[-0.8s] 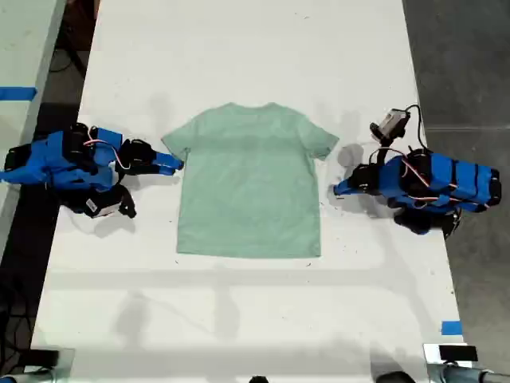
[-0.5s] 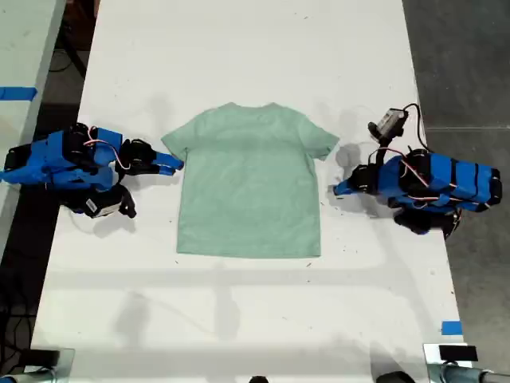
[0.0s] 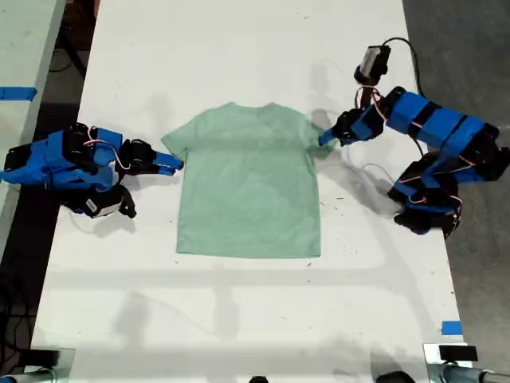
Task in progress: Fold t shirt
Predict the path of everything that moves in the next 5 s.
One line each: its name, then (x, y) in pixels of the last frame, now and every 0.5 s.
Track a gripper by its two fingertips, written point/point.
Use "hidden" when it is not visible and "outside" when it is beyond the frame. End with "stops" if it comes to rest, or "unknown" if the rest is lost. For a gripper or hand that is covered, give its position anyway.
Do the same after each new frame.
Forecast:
robot's right gripper: (339, 138)/(353, 141) (339, 143)/(350, 144) (310, 124)/(312, 124) (262, 158)/(273, 155) (331, 129)/(333, 129) (344, 183)/(345, 183) stops

